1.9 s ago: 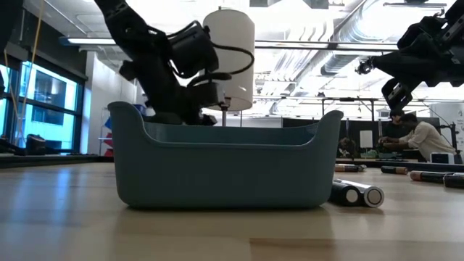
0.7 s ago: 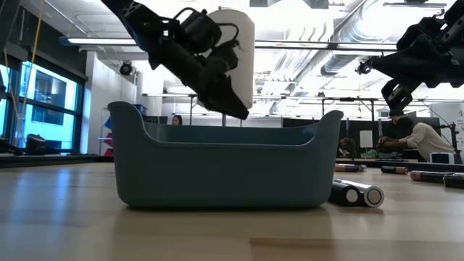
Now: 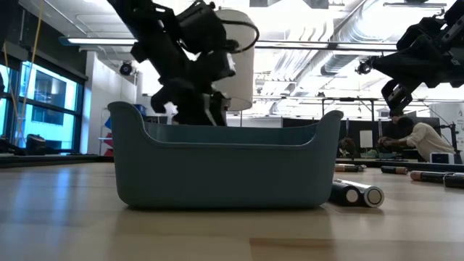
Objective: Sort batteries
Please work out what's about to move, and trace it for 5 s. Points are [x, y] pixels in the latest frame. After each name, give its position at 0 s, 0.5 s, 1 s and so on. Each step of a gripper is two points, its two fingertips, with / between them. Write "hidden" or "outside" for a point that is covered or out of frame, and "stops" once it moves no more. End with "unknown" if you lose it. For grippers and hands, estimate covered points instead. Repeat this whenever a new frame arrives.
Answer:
robot's left gripper: [230, 141]/[222, 144] [259, 150]/[239, 159] [250, 187]/[234, 194] [241, 157]/[241, 157] [247, 87]/[247, 87] outside [189, 8]/[189, 8] [189, 30]/[189, 30] [189, 35]/[189, 35] [188, 40]/[188, 40] [187, 41]/[187, 41]
robot's right gripper: [374, 67]/[374, 67] [374, 67]/[374, 67] [374, 67]/[374, 67] [374, 67]/[374, 67] [374, 67]/[374, 67] [374, 67]/[374, 67] [357, 43]/[357, 43] [305, 13]/[305, 13] [282, 142]/[293, 148] [278, 154]/[299, 156] [281, 181]/[304, 182]

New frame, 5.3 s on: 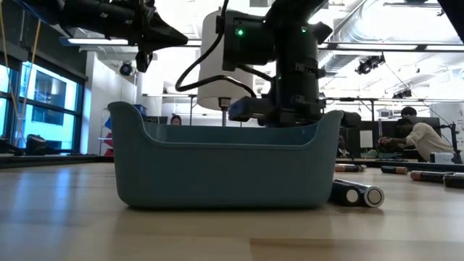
black and copper Duracell battery: [460, 182] [460, 182] [460, 182] [460, 182] [460, 182] [460, 182] [460, 182] [460, 182] [460, 182] [461, 183] [375, 117]
robot's left gripper: [187, 41]/[187, 41] [187, 44]/[187, 44] [187, 47]/[187, 47] [186, 50]/[186, 50] [188, 58]/[188, 58] [191, 63]/[191, 63] [191, 62]/[191, 62] [191, 63]/[191, 63] [190, 66]/[190, 66] stops
robot's right gripper: [293, 189]/[303, 189] [249, 98]/[251, 100] [238, 106]/[247, 113] [252, 130]/[253, 134] [252, 166]/[253, 165] [262, 175]/[263, 175] [247, 121]/[250, 122] [287, 117]/[292, 123] [437, 140]/[441, 149] outside [357, 106]/[357, 109]

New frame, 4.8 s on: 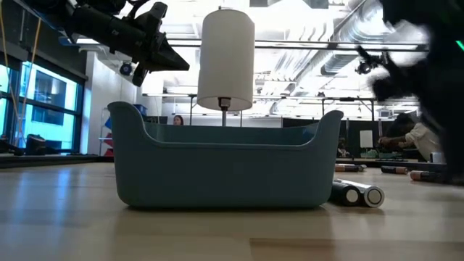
blue plastic bin: [225, 161] [225, 161] [225, 161] [225, 161] [225, 161] [224, 161] [224, 161] [221, 161] [209, 161] [197, 161] [192, 161]
silver Energizer battery: [359, 193] [359, 193] [359, 193] [359, 193] [359, 193] [364, 194] [375, 194] [364, 195] [349, 199] [348, 204] [338, 204]
black and copper Duracell battery: [339, 193] [339, 193] [339, 193] [339, 193] [339, 193] [336, 193] [339, 193] [336, 193] [322, 194] [318, 194] [322, 194]
black and copper Duracell battery: [448, 178] [302, 57] hidden hidden hidden hidden hidden hidden hidden hidden hidden
robot's left gripper: [189, 67]/[189, 67] [187, 72]/[187, 72] [187, 73]/[187, 73] [184, 78]/[184, 78] [182, 82]/[182, 82] [181, 84]/[181, 84] [181, 84]/[181, 84] [180, 86]/[180, 86] [177, 90]/[177, 90] [170, 99]/[170, 99] [164, 106]/[164, 106]
robot's right gripper: [454, 178]/[453, 177] [286, 55]/[284, 61] [278, 59]/[273, 88] [419, 140]/[401, 159] [343, 167]/[358, 177] [345, 187]/[364, 197] [379, 172]/[398, 181] [367, 167]/[390, 177] [364, 196]/[385, 202] [332, 173]/[367, 194] [354, 180]/[403, 201]

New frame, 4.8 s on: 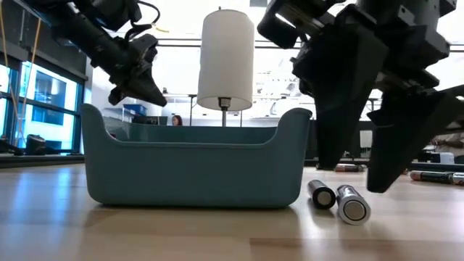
blue plastic bin: [194, 161] [189, 161] [184, 161] [174, 161] stops
silver Energizer battery: [352, 204] [317, 204] [289, 203] [289, 203] [307, 204] [332, 203] [341, 202] [342, 202] [332, 202] [327, 203] [343, 203]
black and copper Duracell battery: [321, 194] [323, 195] [329, 195] [348, 196] [353, 196] [355, 196] [357, 196] [357, 196] [357, 198] [368, 201] [413, 202]
robot's right gripper: [332, 172]/[378, 195] [338, 194]/[388, 216] [284, 130]/[318, 154] [273, 107]/[273, 108] [235, 197]/[235, 197] [326, 225]/[326, 225] [316, 101]/[316, 101] [315, 153]/[339, 172] [327, 165]/[351, 179] [323, 197]/[349, 208] [341, 217]/[370, 222]

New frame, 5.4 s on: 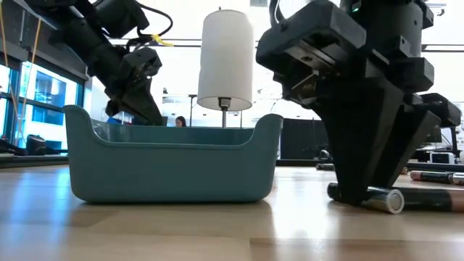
silver Energizer battery: [365, 198] [341, 146] [242, 60] hidden hidden hidden hidden hidden hidden hidden hidden
black and copper Duracell battery: [428, 200] [446, 197] hidden hidden hidden hidden hidden hidden hidden [458, 196] [459, 196]
black and silver battery: hidden [359, 167] [359, 167] [359, 167] [359, 167] [359, 167] [359, 167] [360, 168] [364, 168] [346, 137] hidden
robot's left gripper: [162, 123]/[162, 123] [178, 91]/[178, 91] [180, 19]/[180, 19] [174, 37]/[174, 37] [178, 35]/[178, 35] [178, 33]/[178, 33] [179, 34]/[179, 34] [180, 46]/[180, 46] [178, 55]/[178, 55] [178, 48]/[178, 48] [179, 51]/[179, 51]
robot's right gripper: [363, 229]/[379, 228] [355, 205]/[360, 205] [241, 90]/[245, 92] [198, 62]/[201, 69] [229, 65]/[243, 100] [342, 95]/[359, 91] [352, 161]/[370, 158] [352, 171]/[370, 173] [364, 175]/[373, 175] [352, 149]/[355, 149] [269, 75]/[270, 78]

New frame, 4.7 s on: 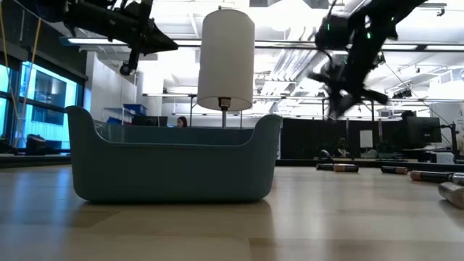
robot's left gripper: [178, 47]/[178, 47] [180, 53]/[180, 53] [179, 55]/[179, 55] [178, 59]/[178, 59] [179, 59]/[179, 59] [178, 60]/[178, 60] [178, 60]/[178, 60] [177, 62]/[177, 62] [176, 66]/[176, 66] [176, 66]/[176, 66] [177, 63]/[177, 63]
robot's right gripper: [327, 122]/[330, 123] [257, 58]/[258, 63] [217, 54]/[219, 63] [223, 59]/[227, 87] [194, 109]/[200, 118] [192, 152]/[201, 153] [193, 180]/[201, 180] [179, 141]/[185, 142] [190, 170]/[196, 168] [204, 177]/[207, 175] [178, 116]/[179, 117]

